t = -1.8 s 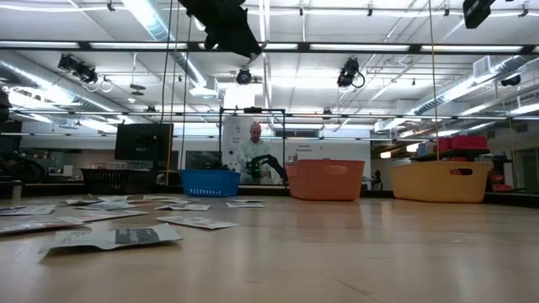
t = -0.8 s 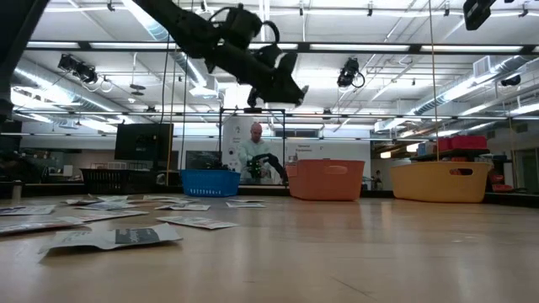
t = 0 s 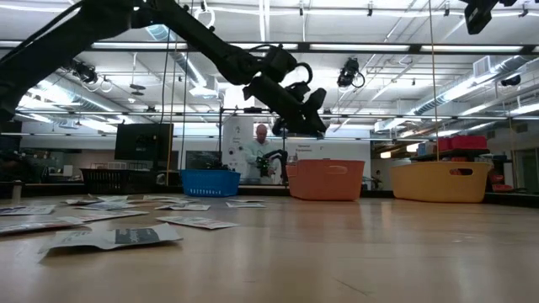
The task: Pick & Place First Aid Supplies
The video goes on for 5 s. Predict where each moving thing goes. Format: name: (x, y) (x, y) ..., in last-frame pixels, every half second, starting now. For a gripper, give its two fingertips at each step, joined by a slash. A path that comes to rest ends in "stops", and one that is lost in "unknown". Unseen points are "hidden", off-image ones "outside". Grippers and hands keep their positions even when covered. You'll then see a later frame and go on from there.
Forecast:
small white sachet: (323, 129) (318, 141) hidden hidden hidden hidden hidden hidden hidden hidden hidden
robot's left gripper: (320, 132)/(327, 128) (315, 143)/(324, 138) (314, 138)/(329, 123) (292, 94)/(303, 78) (263, 82)/(263, 59) (219, 87)/(220, 65) (180, 59)/(175, 36) (181, 52)/(173, 27) (171, 67)/(160, 47) (186, 106)/(174, 83) (172, 167)/(151, 162)
robot's right gripper: outside outside outside (430, 6)/(430, 6) (418, 17)/(418, 17) (419, 16)/(419, 17) (417, 18)/(417, 18) (411, 27)/(410, 27) (410, 28)/(410, 28) (410, 27)/(410, 28) (403, 40)/(403, 40)

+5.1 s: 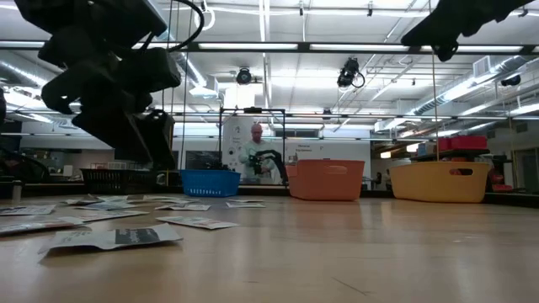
white printed first aid packet: (184, 207) (184, 207) (184, 207) (185, 207) (187, 207) (197, 203) (205, 195) (236, 161) (268, 127) (284, 98) (290, 83)
robot's left gripper: (175, 169)/(151, 164) (195, 184)/(175, 180) (206, 195)/(188, 197) (191, 206)/(171, 210) (185, 213)/(168, 217) (186, 210)/(173, 214) (196, 196)/(186, 199) (214, 182)/(206, 184) (256, 140)/(255, 139) (279, 97)/(282, 97) (286, 83)/(291, 82)
robot's right gripper: (402, 43)/(402, 43) (398, 50)/(398, 51) (398, 50)/(398, 51) (398, 50)/(398, 51) (398, 50)/(398, 51) (398, 50)/(398, 51) (398, 50)/(398, 51) (398, 50)/(397, 51) (390, 34)/(390, 35) (389, 31)/(389, 31) (388, 30)/(388, 30)

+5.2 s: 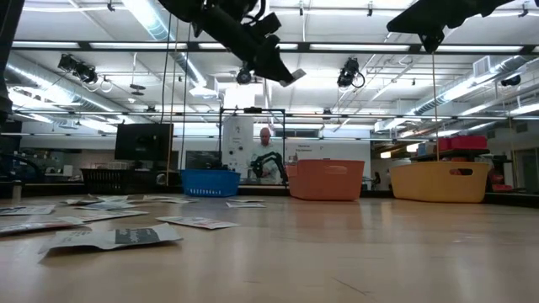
robot's left gripper: (287, 80)/(293, 79) (304, 87)/(311, 86) (308, 138)/(316, 135) (310, 161)/(319, 158) (304, 161)/(323, 151) (299, 129)/(312, 112) (291, 70)/(297, 47) (249, 60)/(254, 43) (204, 51)/(206, 36) (189, 45)/(188, 33) (198, 52)/(196, 41)
robot's right gripper: (388, 28)/(388, 29) (388, 28)/(387, 29) (388, 28)/(387, 29) (388, 28)/(388, 29) (388, 28)/(388, 29) (384, 34)/(384, 35) (368, 43)/(368, 43) (338, 47)/(338, 48) (309, 58)/(309, 59) (298, 65)/(299, 76) (296, 69)/(299, 86)

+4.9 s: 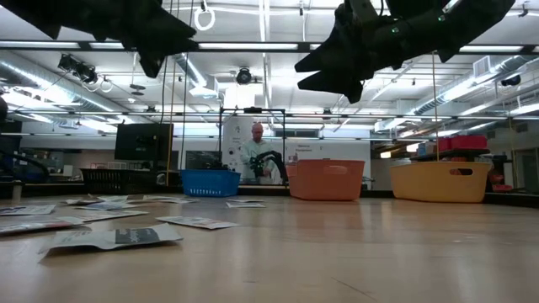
robot's left gripper: (198, 45)/(196, 34) (200, 56)/(198, 45) (196, 57)/(194, 46) (187, 66)/(184, 55) (187, 68)/(185, 57) (164, 64)/(161, 52) (154, 30)/(151, 18) (153, 35)/(152, 23) stops
robot's right gripper: (296, 69)/(299, 85) (296, 72)/(300, 89) (258, 69)/(263, 85) (257, 136)/(260, 147) (249, 172)/(252, 174) (244, 174)/(247, 177) (241, 172)/(245, 174) (247, 188)/(242, 185) (249, 212)/(245, 206) (250, 214)/(247, 210) (246, 209)/(244, 207)

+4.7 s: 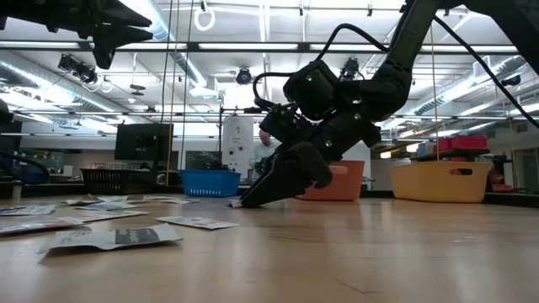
white square packet: (244, 204) (242, 202) (241, 189) (240, 128) (239, 66) hidden hidden hidden hidden hidden hidden
robot's left gripper: (154, 37)/(153, 25) (154, 36)/(153, 25) (154, 36)/(153, 25) (154, 35)/(153, 24) (160, 14)/(158, 1) (189, 10)/outside (213, 2)/outside outside outside outside outside
robot's right gripper: (250, 214)/(247, 211) (245, 208)/(243, 206) (241, 203)/(241, 202) (235, 158)/(235, 158) (238, 63)/(238, 63) outside outside outside outside outside outside

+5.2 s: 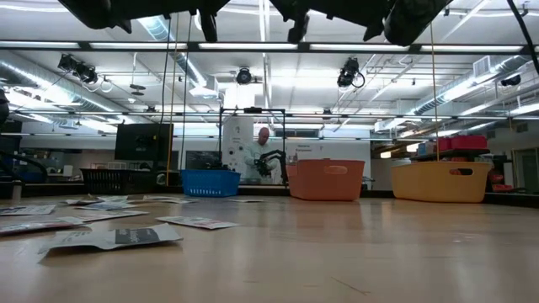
white square packet: hidden hidden hidden (186, 84) (161, 101) (143, 113) (136, 115) (129, 131) hidden hidden hidden
robot's left gripper: outside outside (204, 53)/(204, 53) (185, 84)/(185, 84) (160, 103)/(160, 103) (144, 106)/(144, 106) (134, 110)/(134, 110) (131, 131)/(131, 131) (127, 139)/(127, 139) (124, 139)/(129, 140) (128, 138)/(141, 139)
robot's right gripper: outside outside outside (312, 5)/(312, 5) (322, 12)/(322, 13) (322, 13)/(322, 13) (321, 10)/(321, 10) (320, 8)/(320, 8) (319, 6)/(319, 6) stops

